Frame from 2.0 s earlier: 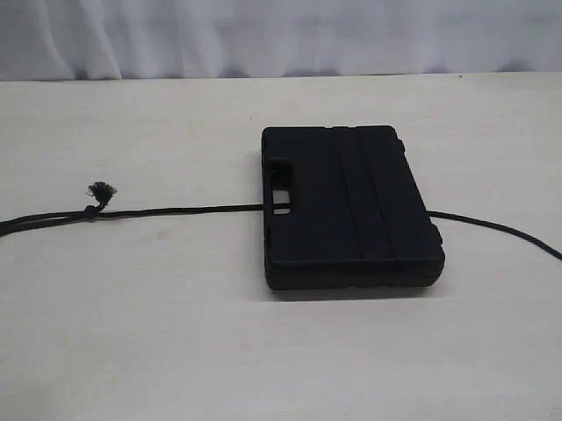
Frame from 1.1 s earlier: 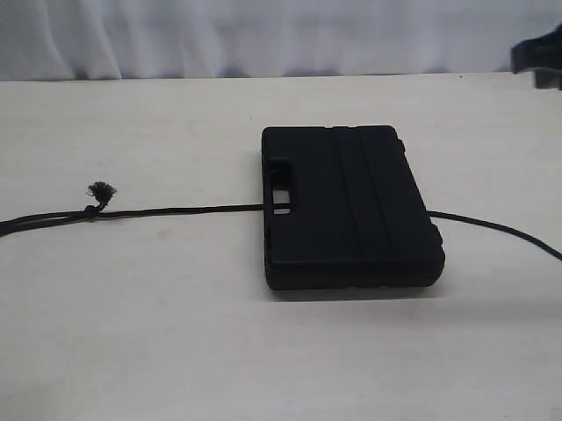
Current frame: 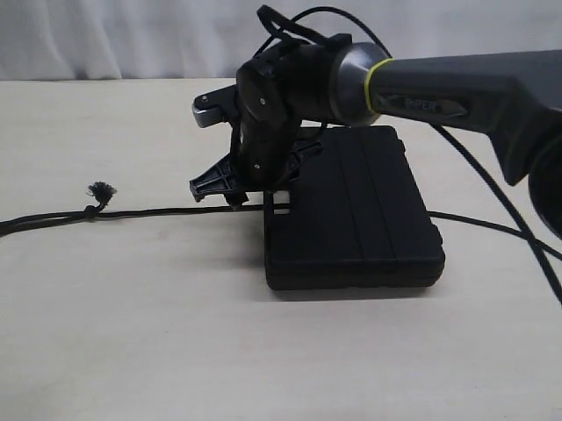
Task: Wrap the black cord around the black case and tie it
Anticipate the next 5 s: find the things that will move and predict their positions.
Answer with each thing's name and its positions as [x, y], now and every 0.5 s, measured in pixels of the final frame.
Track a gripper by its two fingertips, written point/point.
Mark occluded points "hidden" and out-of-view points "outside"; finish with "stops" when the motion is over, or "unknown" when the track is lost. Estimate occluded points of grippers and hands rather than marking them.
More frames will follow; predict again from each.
black plastic case: [348, 209] [348, 209] [348, 209] [348, 207] [346, 182] [378, 180] [450, 170] [492, 152] [492, 153] [483, 154] [488, 164]
black cord with loop: [255, 208] [255, 208] [255, 208] [255, 210] [255, 210] [262, 223] [267, 224] stops
robot's right gripper: [237, 198]/[273, 184] [251, 196]/[286, 182] [259, 204]/[282, 194] [267, 201]/[278, 196] [266, 158]/[280, 153] [328, 106]/[348, 101] [419, 96]/[439, 92] [504, 88]/[526, 85] [509, 94]/[532, 90] [482, 94]/[503, 91] [490, 100]/[511, 96]

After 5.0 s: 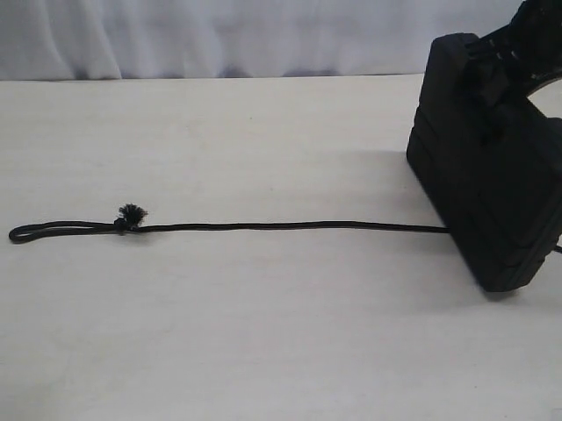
black plastic case: [488, 164] [478, 162] [444, 163] [431, 166] [424, 166] stops
robot's left gripper: outside outside outside outside outside outside outside [5, 92]/[5, 92] outside [108, 213]/[114, 222] [134, 203]/[130, 235]
robot's right gripper: [490, 100]/[511, 96] [478, 94]/[499, 91] [434, 88]/[454, 86] [411, 90]/[432, 89] [410, 96]/[430, 95] [417, 101]/[438, 100] [419, 102]/[440, 101] [420, 104]/[441, 102] [420, 106]/[440, 104] stops

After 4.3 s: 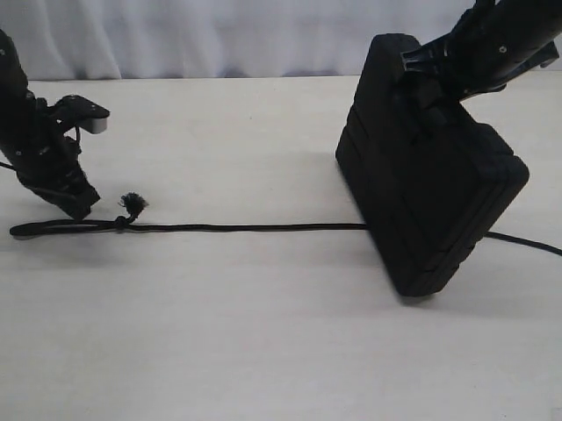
black cord with loop: [267, 228] [268, 228] [269, 228] [270, 228] [307, 221] [333, 214] [325, 210] [324, 210] [330, 214] [342, 220] [357, 223]
robot's left gripper: [89, 214]/[89, 214] [126, 210]/[127, 238] [131, 204]/[125, 236] [137, 223]/[137, 231] [230, 178]/[238, 177] [223, 196]/[255, 194] [193, 162]/[196, 193] [210, 171]/[179, 194] [218, 185]/[182, 199] [224, 208]/[219, 212] [240, 205]/[240, 211]

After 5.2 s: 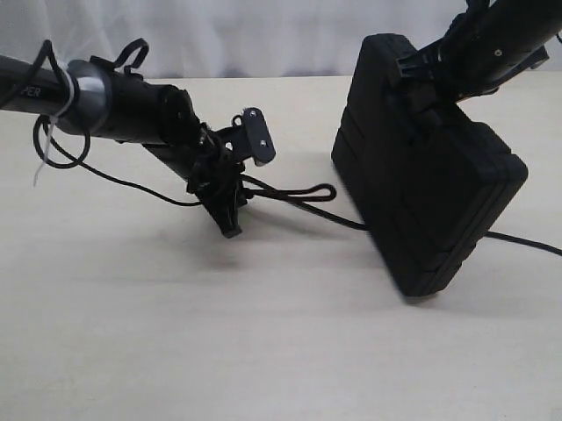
black plastic case: [421, 167] [416, 166] [411, 166] [408, 165] [404, 167] stops
black cord with loop: [364, 224] [362, 217] [360, 210] [362, 211] [362, 213] [371, 206] [379, 198] [393, 186] [387, 187] [396, 184] [396, 185]
robot's left gripper: [241, 199]/[242, 204] [280, 166]/[284, 169] [258, 188]/[262, 191] [268, 187]/[272, 190] [269, 203]/[273, 205] [294, 183]/[299, 185] [326, 159]/[331, 161] [353, 120]/[357, 121] [341, 121]/[345, 124] [360, 115]/[365, 118] [347, 116]/[369, 138]
robot's right gripper: [412, 112]/[431, 109] [404, 112]/[423, 109] [388, 113]/[406, 110] [376, 119]/[394, 117] [373, 121]/[390, 119] stops

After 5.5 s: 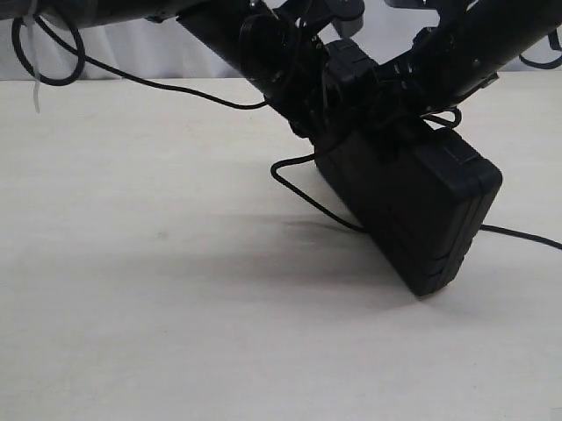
robot's left gripper: [333, 111]/[348, 141] [323, 148]/[335, 177] [330, 154]/[333, 162] [350, 140]/[351, 141] [345, 150]/[353, 164] [329, 154]/[341, 179] [300, 158]/[311, 180] [341, 155]/[341, 156] [339, 154]/[344, 162] stops
robot's right gripper: [370, 127]/[387, 124] [370, 127]/[387, 125] [370, 127]/[387, 125] [369, 127]/[386, 125] [369, 128]/[386, 126] [369, 128]/[386, 126] [369, 128]/[386, 126] [370, 129]/[386, 127] [362, 129]/[392, 125] [372, 120]/[403, 114] [383, 113]/[401, 109]

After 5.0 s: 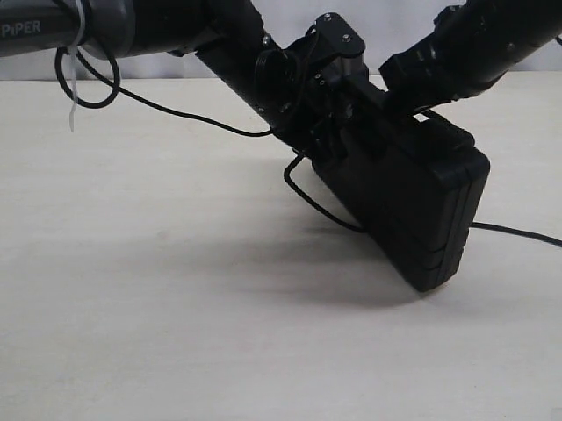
black plastic case: [395, 166] [389, 170] [387, 170] [386, 166] [385, 163] [374, 169] [348, 199] [333, 225] stops
black cord with loop: [403, 184] [402, 184] [404, 184] [403, 183] [400, 182] [399, 183] [396, 195] [390, 210] [387, 208] [384, 206] [389, 202]
robot's left gripper: [339, 153]/[344, 161] [339, 153]/[344, 161] [341, 148]/[346, 156] [343, 147]/[348, 155] [343, 147]/[348, 155] [329, 161]/[334, 170] [265, 159]/[266, 170] [340, 187]/[343, 218] [357, 187]/[352, 222] [315, 198]/[314, 204] [315, 198]/[315, 204]
robot's right gripper: [383, 113]/[401, 109] [384, 114]/[387, 113] [377, 114]/[380, 113] [466, 108]/[500, 83] [434, 144]/[462, 119] [411, 144]/[426, 130] [431, 137]/[433, 135] [461, 143]/[477, 137] [520, 149]/[549, 148] [514, 214]/[543, 209] [510, 242]/[513, 240]

